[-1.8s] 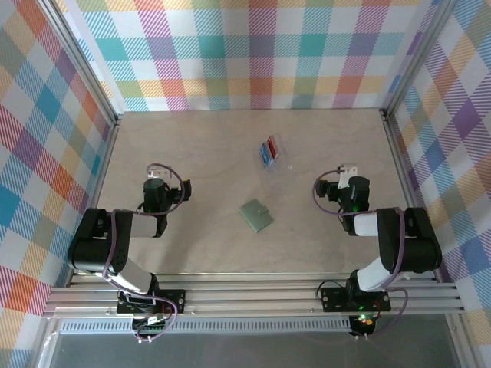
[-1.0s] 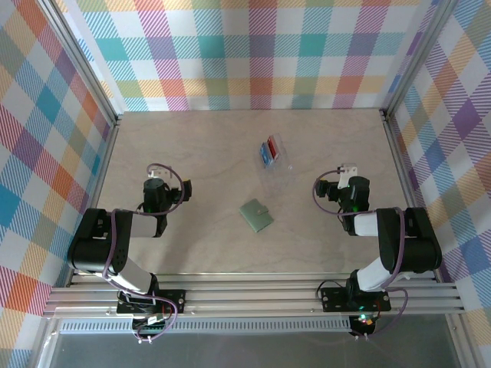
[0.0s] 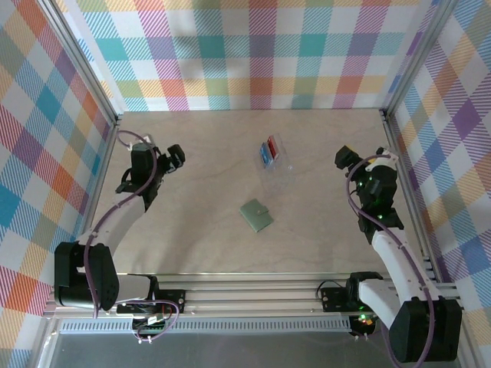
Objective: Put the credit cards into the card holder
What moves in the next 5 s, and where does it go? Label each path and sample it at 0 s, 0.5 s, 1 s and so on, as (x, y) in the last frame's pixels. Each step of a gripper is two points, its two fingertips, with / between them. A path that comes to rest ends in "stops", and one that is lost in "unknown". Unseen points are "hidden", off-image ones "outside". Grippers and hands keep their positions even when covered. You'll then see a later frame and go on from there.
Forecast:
robot's left gripper: (152, 162)/(176, 150) (220, 200)/(229, 196) (239, 214)/(242, 213) (242, 212)/(244, 212) (241, 215)/(242, 215) (247, 208)/(247, 208) (247, 230)/(248, 230) (246, 202)/(247, 202) (250, 202)/(250, 202) (249, 206)/(249, 206) (248, 206)/(249, 206)
robot's right gripper: (346, 147)/(369, 159) (301, 179)/(315, 184) (278, 206)/(284, 207) (267, 215)/(271, 215) (269, 223)/(274, 223) (267, 215)/(273, 215) (268, 217)/(275, 216) (265, 214)/(274, 213) (260, 215)/(269, 214) (255, 216)/(264, 214) (258, 214)/(264, 213)

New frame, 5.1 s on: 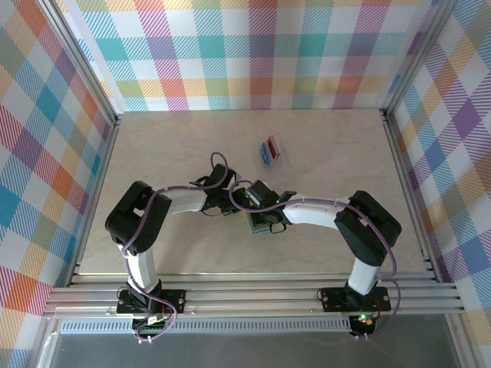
green card holder: (259, 219) (258, 219) (258, 219) (258, 219) (258, 219) (258, 219) (259, 219) (275, 215) (265, 217) (259, 217) (260, 216)
robot's left gripper: (248, 206)/(249, 206) (247, 207)/(248, 206) (248, 208)/(248, 208) (248, 208)/(248, 208) (248, 208)/(248, 208) (248, 208)/(248, 208) (248, 209)/(250, 208) (246, 215)/(248, 214) (234, 218)/(235, 217) (224, 216)/(227, 215) (239, 203)/(240, 203)
robot's right gripper: (260, 213)/(261, 212) (270, 210)/(270, 210) (285, 215)/(293, 215) (258, 212)/(268, 211) (261, 219)/(272, 219) (260, 217)/(266, 217) (264, 215)/(264, 215) (273, 212)/(273, 212) (252, 216)/(257, 215) (240, 226)/(254, 222) (249, 222)/(252, 222)

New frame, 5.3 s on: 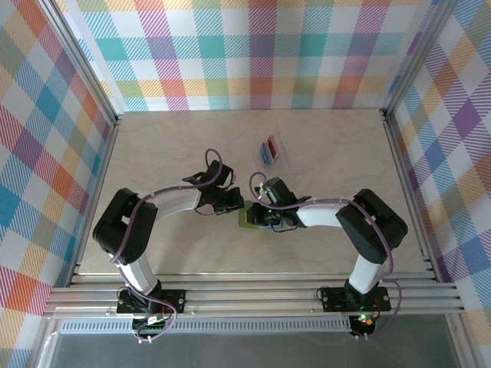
robot's right gripper: (246, 219)/(247, 219) (253, 212)/(260, 212) (264, 208)/(274, 207) (268, 209)/(275, 208) (270, 209)/(271, 209) (251, 210)/(258, 209) (240, 222)/(254, 220) (238, 222)/(254, 220) (240, 223)/(255, 221) (242, 223)/(249, 221) (247, 217)/(251, 216)

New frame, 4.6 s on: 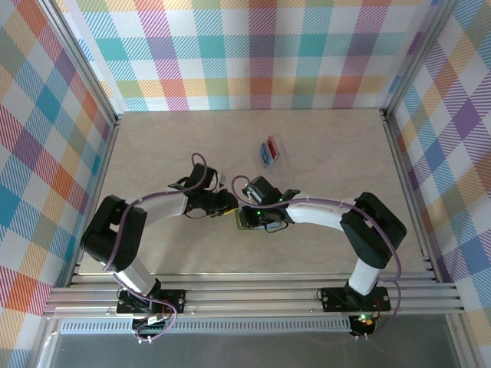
robot's right gripper: (242, 221)/(247, 220) (251, 209)/(256, 208) (265, 176)/(277, 175) (261, 155)/(272, 154) (269, 140)/(280, 139) (267, 147)/(278, 145) (263, 148)/(274, 147) (265, 146)/(273, 145) (268, 145)/(273, 145) (270, 145)/(273, 145) (275, 143)/(275, 143)

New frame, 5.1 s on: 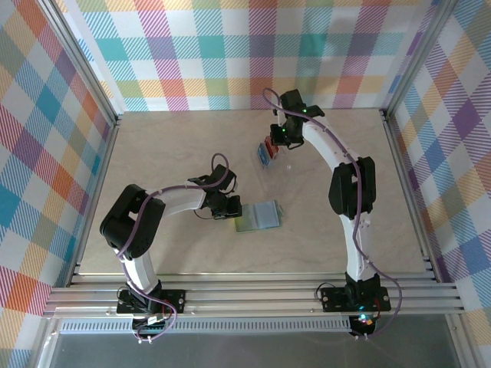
red credit card: (273, 144) (276, 141) (273, 155) (269, 209) (262, 220) (260, 219) (260, 218) (259, 218) (260, 220) (261, 226) (257, 216)
robot's left gripper: (238, 215)/(240, 215) (238, 215)/(240, 215) (238, 215)/(240, 215) (238, 215)/(239, 215) (238, 215)/(239, 215) (238, 215)/(239, 215) (238, 215)/(239, 215) (236, 216)/(240, 216) (236, 213)/(238, 212) (233, 216)/(234, 216) (228, 215)/(229, 215)
robot's right gripper: (276, 141)/(276, 141) (279, 132)/(279, 132) (276, 150)/(277, 150) (273, 208)/(273, 208) (266, 215)/(266, 215) (264, 215)/(264, 215) (265, 215)/(265, 215) (262, 213)/(262, 213) (265, 219)/(265, 219) (267, 223)/(267, 223) (262, 212)/(262, 212)

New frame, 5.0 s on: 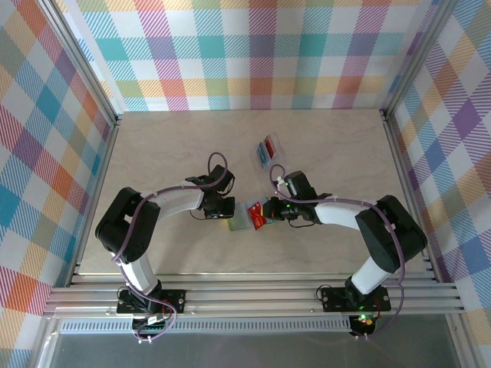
red credit card: (257, 215) (253, 217) (252, 214) (249, 214) (247, 213) (245, 214) (242, 216) (239, 217) stops
robot's right gripper: (262, 213)/(262, 213) (257, 214)/(258, 214) (256, 211)/(256, 211) (253, 207)/(253, 207) (253, 208)/(254, 208) (251, 212)/(251, 212) (247, 215)/(247, 215) (245, 216)/(245, 216) (245, 216)/(245, 216) (243, 217)/(243, 217) (238, 219)/(247, 220)

